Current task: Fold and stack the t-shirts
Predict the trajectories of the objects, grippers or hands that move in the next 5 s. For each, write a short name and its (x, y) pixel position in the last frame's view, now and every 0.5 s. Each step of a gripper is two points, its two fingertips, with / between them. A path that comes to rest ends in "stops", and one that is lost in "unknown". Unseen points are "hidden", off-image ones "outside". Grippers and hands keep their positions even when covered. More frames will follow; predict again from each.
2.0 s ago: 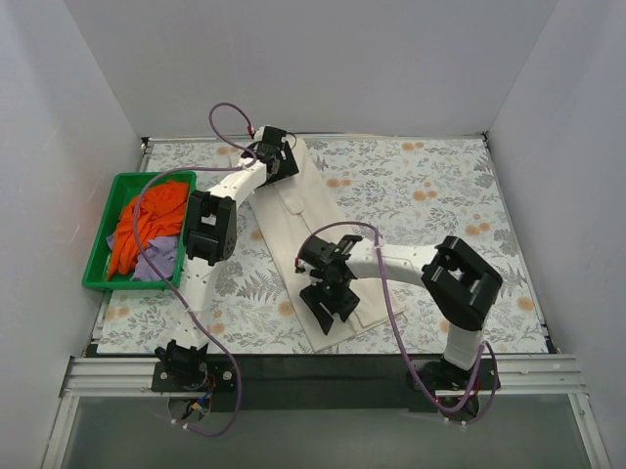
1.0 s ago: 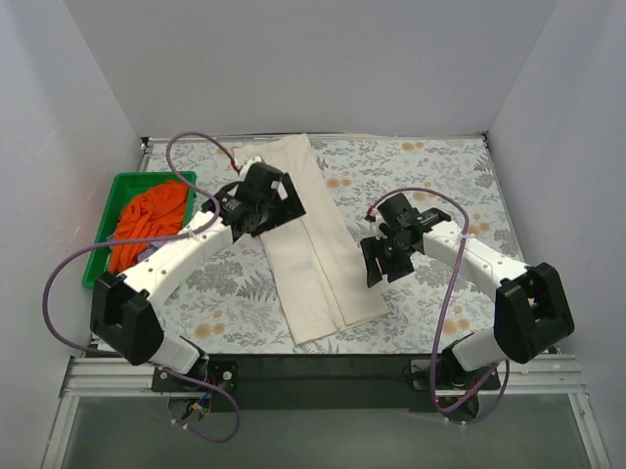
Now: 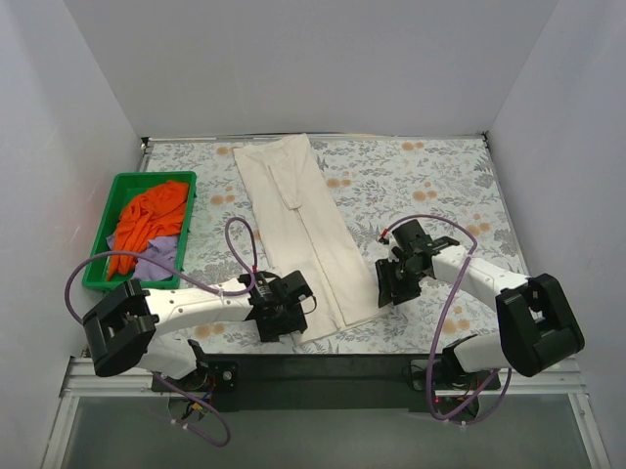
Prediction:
cream t-shirt: (307, 239) (307, 239) (308, 243) (306, 239) (301, 221) (299, 213) stops
robot's left gripper: (278, 339)/(300, 331) (289, 340)/(304, 335) (296, 340)/(299, 339) (292, 346)/(296, 345) (270, 258)/(273, 257) (262, 236)/(265, 235) (261, 233)/(264, 232) (247, 231)/(272, 220) (282, 258)/(290, 256) (281, 264)/(289, 262) (269, 224)/(277, 220)
robot's right gripper: (379, 304)/(393, 303) (377, 308)/(388, 307) (383, 311)/(385, 311) (386, 317)/(388, 317) (348, 223)/(349, 223) (342, 215)/(343, 215) (342, 212)/(344, 212) (337, 213)/(350, 211) (314, 223)/(319, 222) (314, 207)/(321, 207) (331, 208)/(341, 208)

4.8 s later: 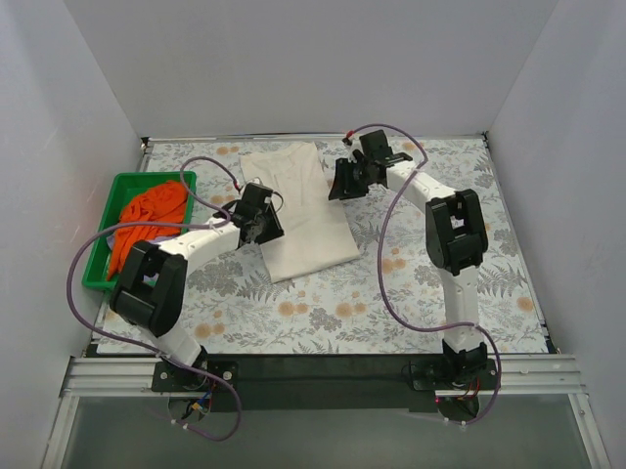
cream t-shirt: (299, 213) (299, 213) (299, 213) (305, 219) (314, 230) (318, 234) stops
robot's left gripper: (274, 237)/(283, 233) (258, 226)/(269, 220) (278, 276)/(284, 272) (275, 288)/(279, 285) (268, 283)/(274, 279) (269, 274)/(279, 268) (255, 292)/(278, 280) (260, 298)/(284, 290) (262, 299)/(283, 293) (264, 299)/(284, 295) (275, 298)/(279, 298)
robot's right gripper: (328, 198)/(338, 198) (331, 233)/(340, 233) (339, 253)/(346, 254) (349, 274)/(354, 275) (345, 256)/(350, 258) (349, 232)/(354, 234) (351, 240)/(366, 242) (353, 297)/(373, 297) (357, 299)/(374, 299) (356, 296)/(372, 297) (359, 298)/(361, 298)

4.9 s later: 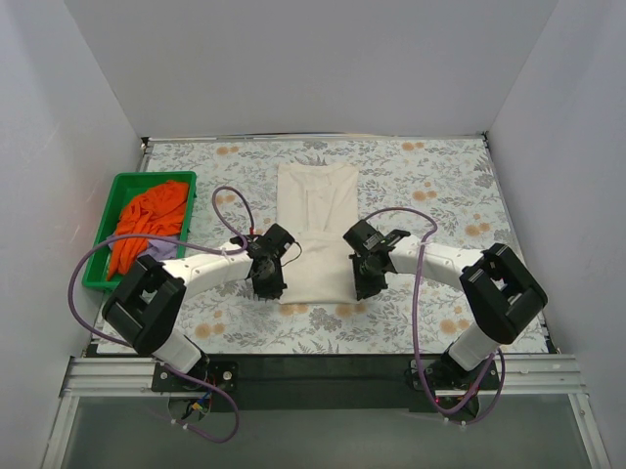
cream t-shirt: (318, 234) (315, 264) (314, 259) (311, 247) (308, 237) stops
robot's left gripper: (274, 298)/(279, 297) (274, 330)/(278, 329) (281, 312)/(284, 311) (268, 249)/(272, 247) (265, 231)/(268, 229) (264, 232)/(267, 231) (264, 225)/(267, 223) (265, 220)/(268, 218) (254, 214)/(272, 208) (261, 224)/(280, 221) (248, 208)/(276, 212)
robot's right gripper: (358, 298)/(362, 298) (368, 322)/(370, 321) (367, 296)/(368, 295) (343, 222)/(344, 222) (341, 201)/(343, 201) (339, 208)/(341, 207) (341, 205)/(342, 204) (341, 204)/(345, 203) (337, 200)/(348, 198) (321, 205)/(331, 201) (342, 194)/(351, 187)

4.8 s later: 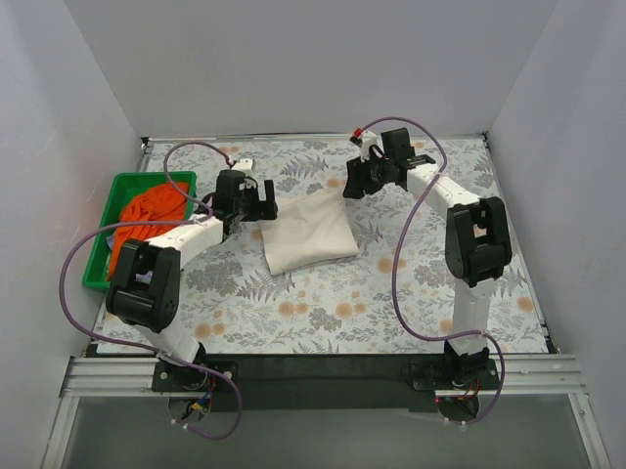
robot's left gripper: (248, 209)/(277, 208) (259, 213)/(281, 221) (267, 214)/(286, 222) (271, 214)/(281, 219) (275, 213)/(278, 214) (277, 207)/(281, 208) (275, 203)/(278, 205) (255, 196)/(280, 201) (279, 194)/(295, 193) (273, 198)/(283, 195) (279, 190)/(292, 185)
robot's right gripper: (342, 196)/(353, 190) (339, 200)/(346, 192) (331, 207)/(337, 201) (331, 202)/(336, 196) (333, 198)/(334, 197) (340, 191)/(341, 191) (342, 193)/(343, 192) (341, 186)/(346, 183) (323, 189)/(327, 188) (334, 195)/(337, 197) (320, 183)/(324, 184)

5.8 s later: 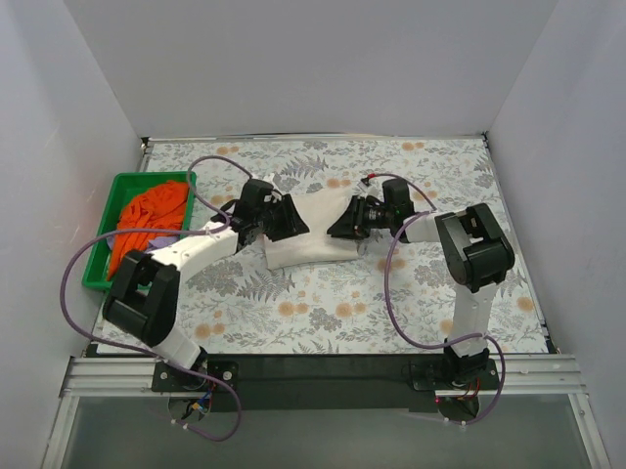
cream t-shirt: (310, 229) (310, 229) (310, 229) (312, 230) (312, 231) (312, 231) (325, 229) (359, 226) (385, 223) stops
robot's left gripper: (298, 234)/(309, 230) (287, 266)/(291, 264) (282, 268)/(286, 267) (275, 238)/(278, 236) (262, 234)/(273, 228) (218, 238)/(250, 222) (213, 246)/(243, 230) (218, 245)/(248, 231) (223, 247)/(252, 233) (226, 250)/(255, 236) (226, 252)/(255, 239)
robot's right gripper: (326, 231)/(330, 234) (301, 246)/(305, 248) (324, 246)/(328, 249) (325, 217)/(329, 220) (348, 220)/(353, 223) (354, 244)/(365, 246) (355, 242)/(356, 242) (424, 223)/(429, 225) (426, 218)/(445, 229) (399, 247)/(412, 261) (398, 244)/(408, 260)

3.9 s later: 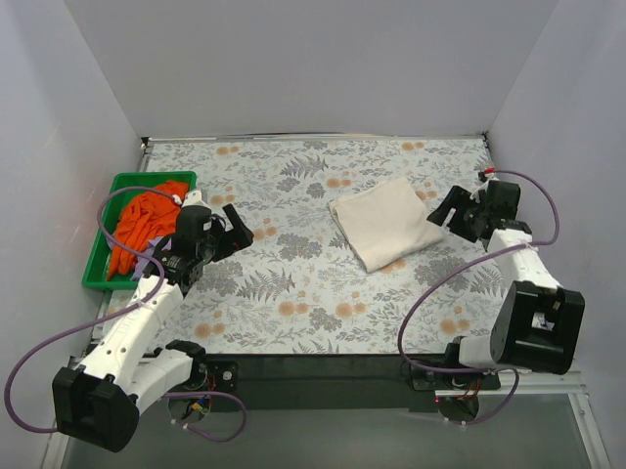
cream t-shirt: (385, 223) (385, 223) (385, 223) (385, 218) (384, 205) (432, 194) (450, 193) (450, 175) stops
robot's left gripper: (222, 247)/(252, 233) (226, 249)/(255, 236) (226, 252)/(255, 239) (226, 252)/(255, 239) (224, 256)/(254, 242) (222, 259)/(252, 245) (222, 259)/(252, 246) (222, 260)/(252, 247) (213, 254)/(246, 238) (179, 240)/(213, 218) (165, 236)/(200, 219)
robot's right gripper: (430, 218)/(449, 228) (399, 249)/(412, 263) (398, 244)/(408, 260) (394, 237)/(401, 253) (398, 230)/(399, 232) (451, 205)/(451, 206) (454, 220)/(454, 222) (452, 191)/(451, 194) (453, 196)/(454, 223) (460, 180)/(485, 204) (477, 198)/(523, 209)

